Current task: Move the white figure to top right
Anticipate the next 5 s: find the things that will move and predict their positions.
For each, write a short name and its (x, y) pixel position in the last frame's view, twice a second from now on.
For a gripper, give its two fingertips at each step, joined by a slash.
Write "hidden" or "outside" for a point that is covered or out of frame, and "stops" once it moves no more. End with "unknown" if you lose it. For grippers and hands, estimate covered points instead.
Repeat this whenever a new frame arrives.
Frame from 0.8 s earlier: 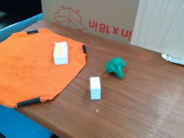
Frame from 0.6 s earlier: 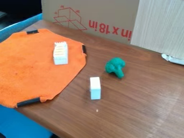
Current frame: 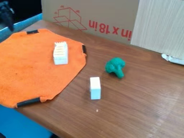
white toy sushi with orange stripes: (61, 53) (61, 53) (61, 53) (61, 53) (61, 53) (61, 53) (60, 53) (60, 53) (59, 48) (72, 38) (89, 34)
black robot gripper: (0, 37)/(12, 31) (14, 37)/(34, 31) (29, 38)/(49, 32) (43, 42)/(63, 36) (49, 51)/(69, 47) (49, 56)/(68, 53) (51, 58)/(68, 55) (52, 58)/(68, 56) (51, 53)/(67, 51) (64, 43)/(81, 40) (81, 39)/(97, 36)

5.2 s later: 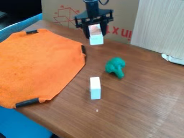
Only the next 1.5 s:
white toy sushi with orange stripes: (95, 33) (103, 44) (106, 47) (110, 49)
black robot gripper: (88, 39)/(104, 36) (94, 47)/(111, 44) (94, 44)/(112, 40) (94, 41)/(113, 36)

